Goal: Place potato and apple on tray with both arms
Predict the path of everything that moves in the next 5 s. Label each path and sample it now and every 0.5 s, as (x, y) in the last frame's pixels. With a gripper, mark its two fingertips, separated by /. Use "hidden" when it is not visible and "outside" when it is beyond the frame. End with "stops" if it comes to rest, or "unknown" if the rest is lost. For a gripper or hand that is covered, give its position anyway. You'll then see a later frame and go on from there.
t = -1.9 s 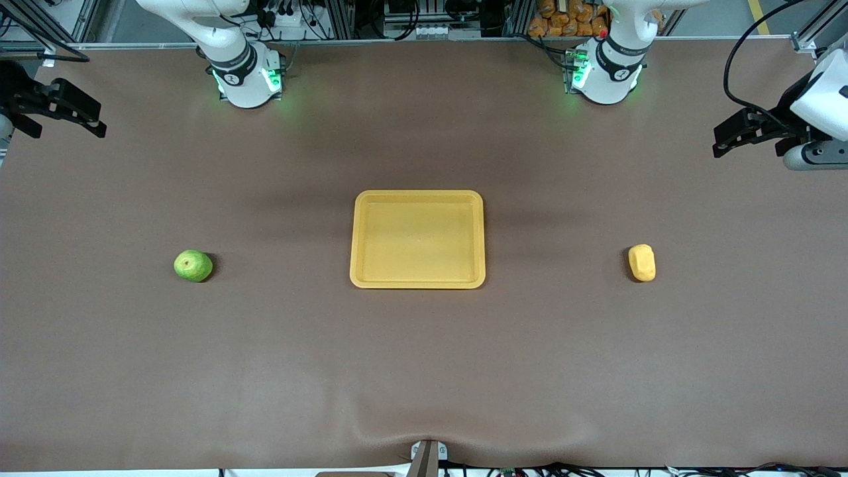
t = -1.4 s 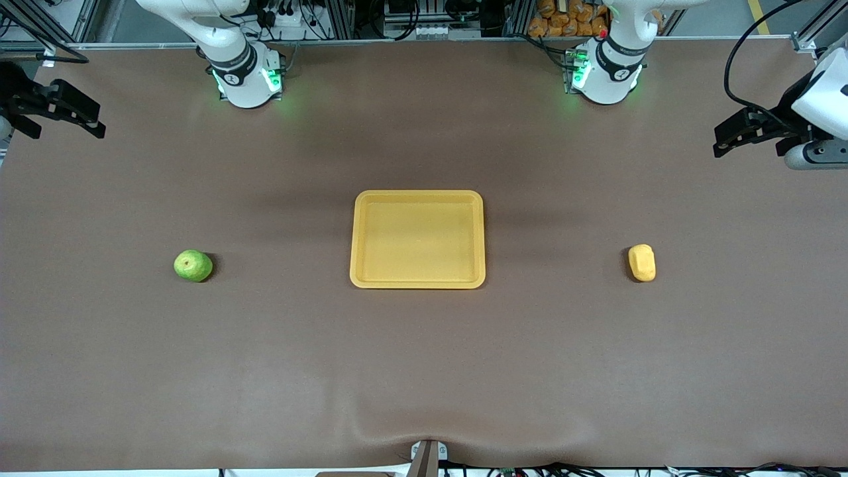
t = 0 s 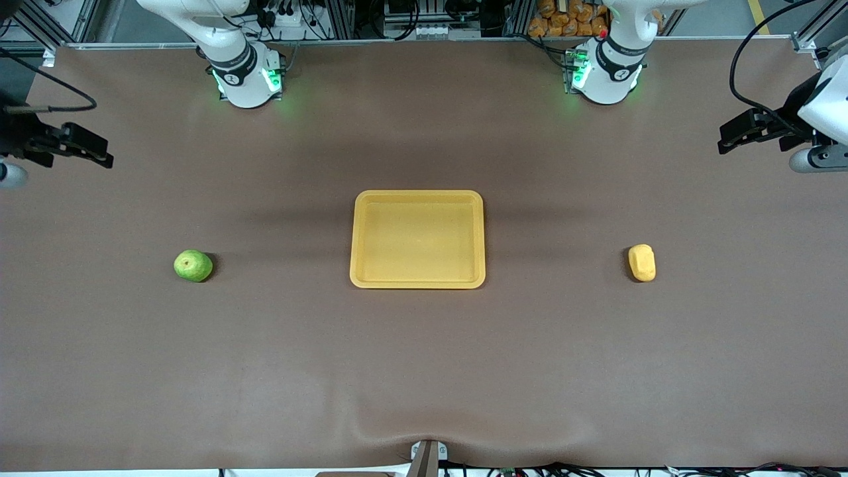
robot's left gripper: (727, 154)/(785, 150) (724, 162)/(781, 158) (724, 174)/(780, 171) (720, 208)/(774, 204) (703, 248)/(752, 245) (693, 267)/(740, 264) stops
robot's right gripper: (54, 162)/(109, 163) (74, 190)/(126, 191) (94, 219)/(142, 219) (106, 242)/(150, 243) (117, 249)/(158, 251) (130, 255)/(169, 257) (134, 263)/(171, 266) (153, 268)/(188, 271) (165, 264)/(198, 267) (174, 262)/(206, 266) (179, 263)/(207, 266)

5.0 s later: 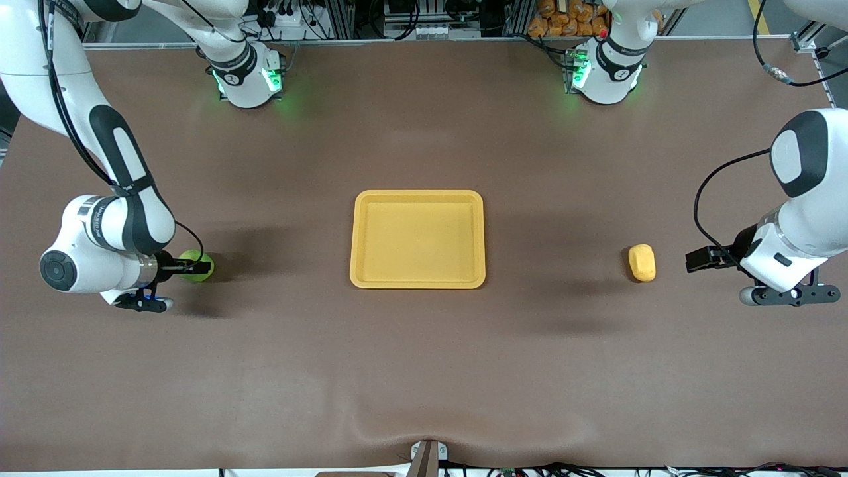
green apple: (193, 265) (184, 264) (200, 262) (238, 258) (283, 253) (333, 248) (373, 244) stops
robot's left gripper: (695, 272)/(742, 270) (696, 276)/(744, 274) (697, 279)/(744, 276) (687, 289)/(733, 287) (663, 297)/(704, 295) (647, 283)/(685, 281) (639, 275)/(675, 272) (635, 270)/(671, 268) (634, 265)/(669, 263) (637, 265)/(666, 263) (641, 266)/(659, 265)
robot's right gripper: (179, 262)/(207, 265) (168, 261)/(197, 262) (183, 261)/(213, 261) (220, 256)/(251, 259) (265, 246)/(297, 254) (318, 239)/(348, 251) (360, 235)/(387, 247) (366, 236)/(393, 248) (364, 238)/(395, 252) (350, 239)/(382, 256) (319, 246)/(352, 267)

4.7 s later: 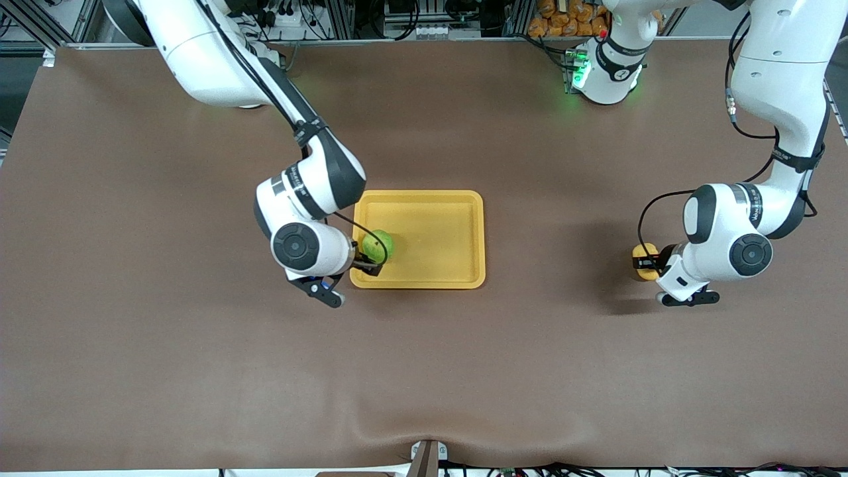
yellow potato: (645, 261) (640, 264) (635, 267) (613, 269) (576, 265) (535, 258) (496, 249) (475, 244) (464, 240) stops
robot's left gripper: (641, 265)/(660, 264) (639, 268)/(658, 267) (630, 270)/(650, 271) (606, 271)/(626, 274) (568, 265)/(588, 271) (530, 261)/(549, 268) (496, 253)/(515, 260) (471, 247)/(491, 252) (456, 240)/(475, 242) (456, 238)/(474, 240) (447, 241)/(479, 244)
robot's right gripper: (339, 245)/(371, 264) (288, 248)/(321, 271) (216, 253)/(251, 276) (154, 251)/(190, 273) (109, 226)/(155, 237) (63, 192)/(117, 194) (35, 148)/(92, 152) (45, 149)/(101, 153) (51, 138)/(106, 139) stops

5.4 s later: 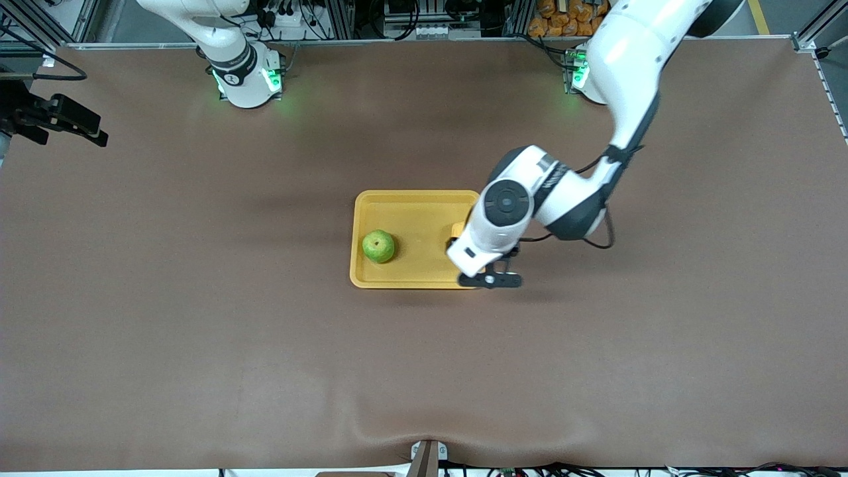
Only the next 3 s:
robot's left gripper: (462, 256)/(500, 257) (550, 251)/(596, 245) (624, 237)/(675, 232) (646, 227)/(698, 221) (663, 229)/(715, 222) (700, 209)/(758, 204) (722, 175)/(783, 172)

